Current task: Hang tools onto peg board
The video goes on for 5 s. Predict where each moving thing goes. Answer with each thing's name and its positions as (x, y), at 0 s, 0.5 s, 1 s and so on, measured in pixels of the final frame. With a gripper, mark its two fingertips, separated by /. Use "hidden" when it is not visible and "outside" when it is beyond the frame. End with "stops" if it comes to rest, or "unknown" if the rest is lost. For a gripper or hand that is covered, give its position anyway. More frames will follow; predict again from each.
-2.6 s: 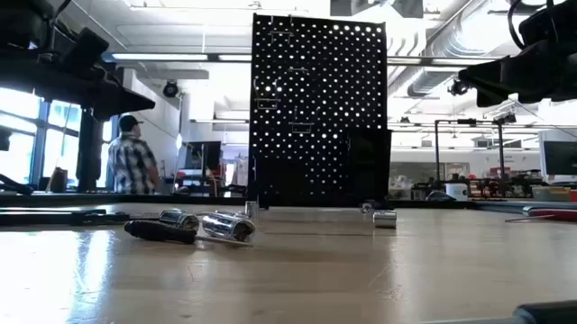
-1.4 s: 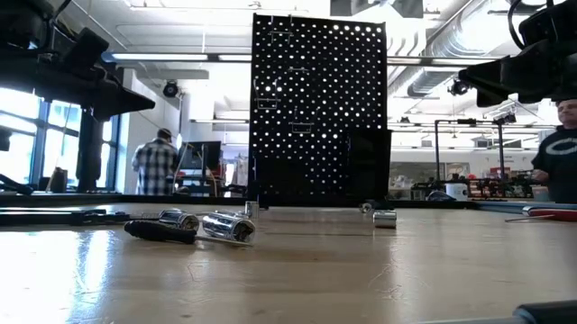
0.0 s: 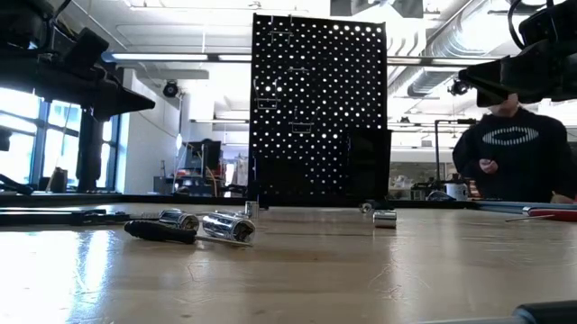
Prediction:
robot's right gripper: (468, 72)/(461, 75) (468, 72)/(461, 75) (468, 72)/(461, 75) (468, 72)/(461, 75) (468, 72)/(461, 75) (464, 72)/(459, 78) (464, 32)/(458, 40) outside/(467, 8) outside (401, 13)/(402, 16) (434, 91)/(435, 96)

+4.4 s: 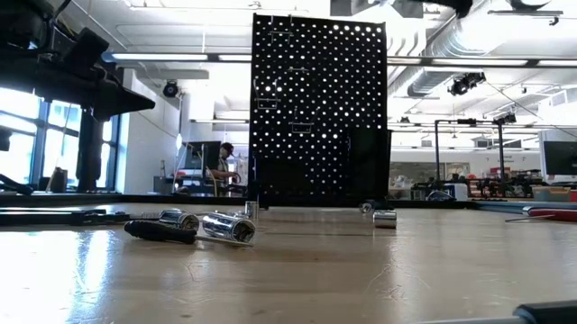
robot's right gripper: outside/(404, 1) (424, 78)/(425, 83) (463, 140)/(462, 144) (463, 148)/(459, 155) (450, 122)/(447, 133) (417, 20)/(413, 36) (400, 2)/(396, 17) (398, 56)/(389, 75) (398, 162)/(388, 169) (389, 212)/(384, 210) (379, 229)/(378, 227)

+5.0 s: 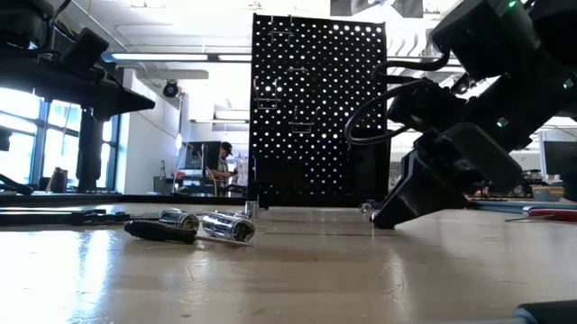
short chrome socket: (382, 218) (342, 185) hidden hidden hidden hidden hidden hidden hidden hidden hidden
robot's right gripper: (379, 229)/(378, 227) (333, 187)/(333, 186) (295, 153)/(297, 152) (289, 144)/(291, 143) (288, 140)/(290, 139) (278, 152)/(280, 150) (274, 143)/(277, 141) (275, 153)/(285, 146) (262, 147)/(273, 139) (262, 137)/(272, 125) (263, 175)/(271, 168)

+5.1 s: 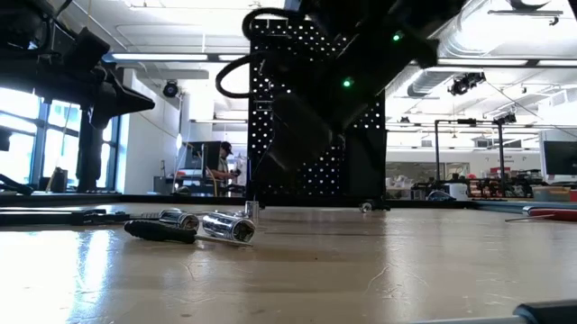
robot's left gripper: (153, 102)/(155, 105) (156, 98)/(158, 98) (157, 96)/(159, 95) stops
robot's right gripper: (258, 177)/(266, 173) (244, 207)/(255, 204) (243, 206)/(255, 203) (236, 215)/(244, 214) (241, 216)/(245, 215) (257, 147)/(260, 145) (266, 128)/(269, 127) (263, 132)/(270, 130) (253, 131)/(260, 129) (282, 174)/(285, 169) (393, 187)/(396, 177)

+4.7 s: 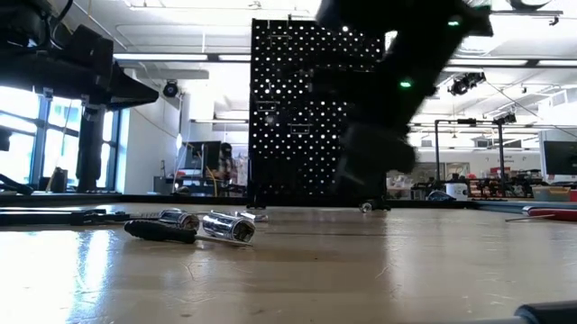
small chrome socket: (366, 208) (366, 208) (366, 208) (366, 208) (366, 208) (366, 208) (367, 208) (371, 208) (376, 207) stops
robot's right gripper: (341, 196)/(342, 188) (399, 176)/(404, 166) (418, 196)/(425, 188) (394, 170)/(400, 173) (370, 186)/(385, 187) (349, 206)/(366, 205) (355, 210)/(373, 210) (360, 219)/(361, 219) (346, 213)/(346, 213) (307, 168)/(307, 168) (278, 129)/(278, 129)

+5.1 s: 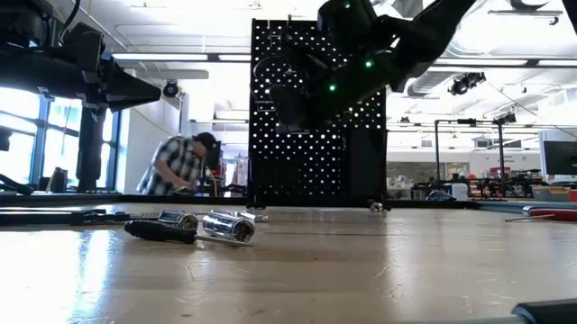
robot's right gripper: (278, 129)/(278, 129) (278, 139)/(278, 139) (280, 144)/(280, 144) (280, 145)/(280, 145) (280, 144)/(280, 144) (277, 144)/(279, 144) (275, 144)/(285, 144) (265, 148)/(275, 147) (351, 183)/(359, 177) (388, 213)/(398, 213) (383, 211)/(392, 210)

